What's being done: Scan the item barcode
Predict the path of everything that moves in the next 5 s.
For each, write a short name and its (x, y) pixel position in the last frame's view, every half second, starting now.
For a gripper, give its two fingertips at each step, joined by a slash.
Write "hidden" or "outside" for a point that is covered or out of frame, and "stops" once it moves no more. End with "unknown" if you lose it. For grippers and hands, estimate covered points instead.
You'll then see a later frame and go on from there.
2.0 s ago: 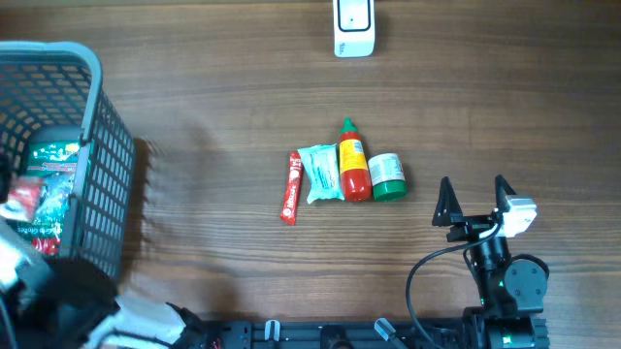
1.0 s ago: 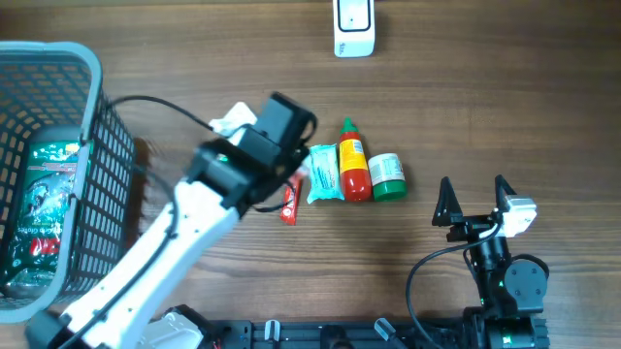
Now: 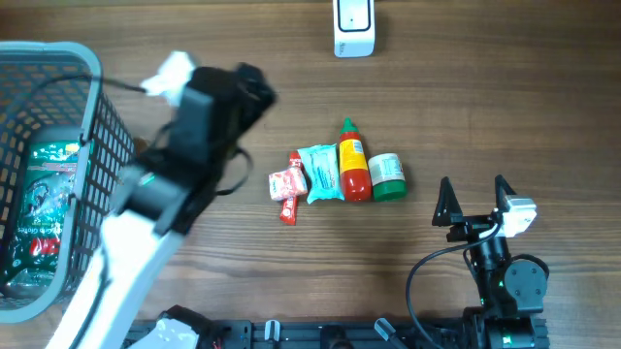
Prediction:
green 3M gloves pack: (44, 213) (44, 213) (44, 213) (44, 213) (44, 213) (44, 212) (67, 164) (95, 104) (124, 45) (272, 109) (304, 158)
robot's left gripper: (216, 111)/(254, 72) outside (15, 222)/outside (70, 230)/(28, 206) (95, 209)/(52, 191) (90, 198)/(73, 191) (48, 214)/(48, 214) outside (136, 67)/(136, 67) (290, 142)/(291, 142) (288, 174)/(292, 175)

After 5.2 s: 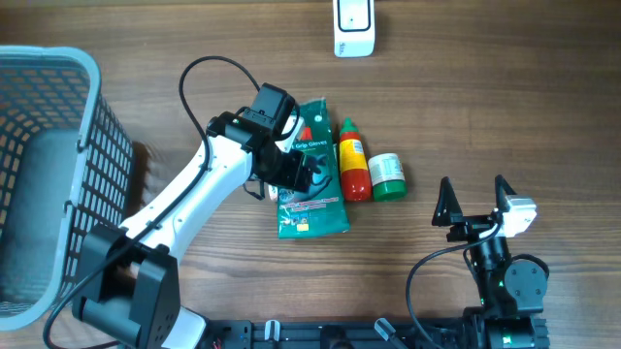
robot's left gripper: (268, 173)/(310, 182) (267, 98)/(317, 108) (53, 41)/(130, 12) outside/(8, 40) outside outside outside outside outside stops
robot's right gripper: (445, 179)/(495, 177) (445, 179)/(495, 177) (445, 179)/(495, 177) (445, 179)/(495, 177) (445, 179)/(495, 177) (431, 185)/(454, 183) (420, 190)/(440, 200) (423, 152)/(447, 194) (394, 166)/(434, 184) (377, 173)/(421, 171) (380, 178)/(413, 177)

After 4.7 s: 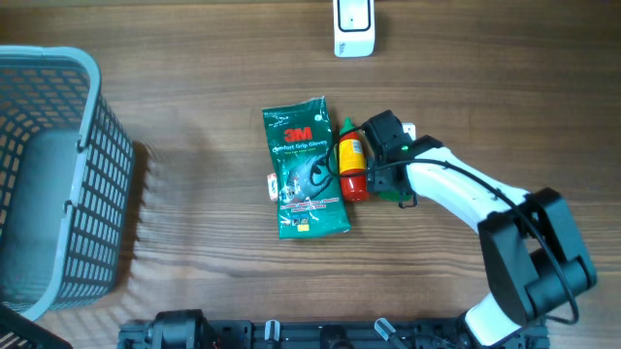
white jar with green lid: (392, 178) (391, 180) (391, 207) (397, 225) (407, 223) stops
robot's left gripper: outside outside outside outside outside outside outside (32, 212)/(77, 185) (88, 249)/(133, 213) (98, 266)/(144, 229) (98, 266)/(144, 229)
robot's right gripper: (380, 177)/(419, 176) (375, 183)/(404, 186) (367, 208)/(396, 217) (373, 225)/(403, 236) (385, 222)/(416, 236) (384, 220)/(426, 237) (429, 159)/(476, 189) (448, 152)/(487, 195) (441, 160)/(479, 197) (410, 178)/(455, 194) (386, 213)/(433, 216)

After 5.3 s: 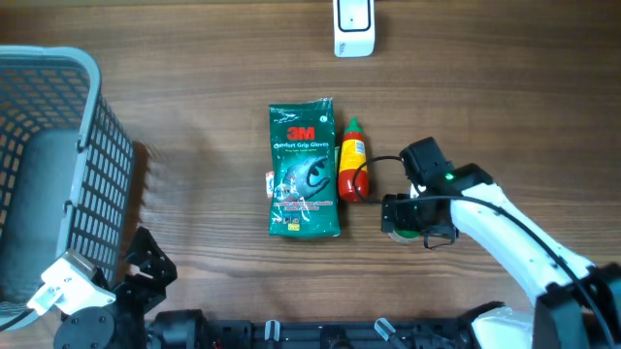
white jar with green lid: (408, 222) (386, 225) (371, 244) (352, 206) (352, 143) (357, 76) (363, 10) hidden hidden hidden hidden
robot's right gripper: (386, 223)/(431, 227) (374, 229)/(404, 237) (351, 240)/(378, 253) (338, 215)/(361, 224) (366, 64)/(393, 68) (356, 13)/(383, 15) (349, 1)/(376, 4) (550, 5)/(578, 25) outside outside (541, 57)/(557, 109)

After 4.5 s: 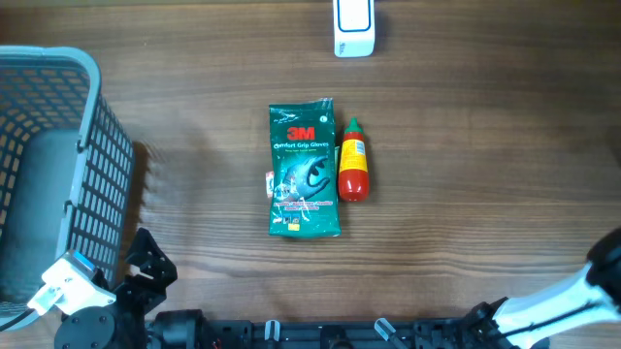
red sauce bottle with yellow label: (353, 163) (353, 163) (353, 163) (353, 163) (353, 163) (353, 163) (353, 163) (360, 163) (376, 163) (393, 164) (400, 164)
robot's right gripper: outside (541, 57)/(557, 109) (479, 72)/(504, 118) (404, 115)/(449, 129) (361, 136)/(408, 141) (354, 137)/(401, 139) (352, 152)/(393, 158) (342, 157)/(382, 165) (349, 169)/(367, 174) (399, 172)/(427, 169) (369, 187)/(412, 177)

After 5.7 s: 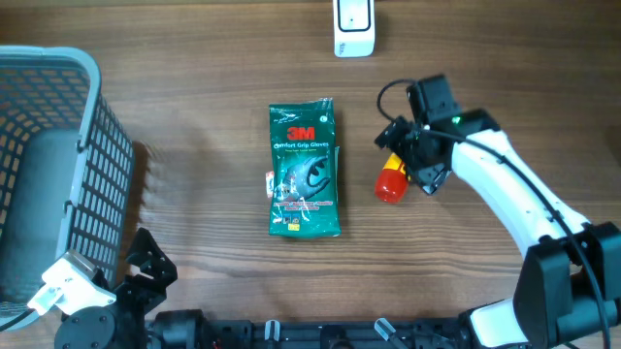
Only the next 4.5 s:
red sauce bottle with yellow label: (400, 166) (389, 162) (377, 157) (344, 162) (333, 188) (349, 209) (349, 193) (355, 157) (372, 104) (388, 54)
robot's right gripper: (383, 146)/(416, 178) (377, 173)/(402, 189) (373, 166)/(397, 174) (350, 184)/(364, 171) (344, 201)/(349, 174) (346, 208)/(350, 183) (347, 189)/(359, 167) (340, 174)/(341, 161) (362, 120)/(387, 112) (375, 20)/(407, 13)

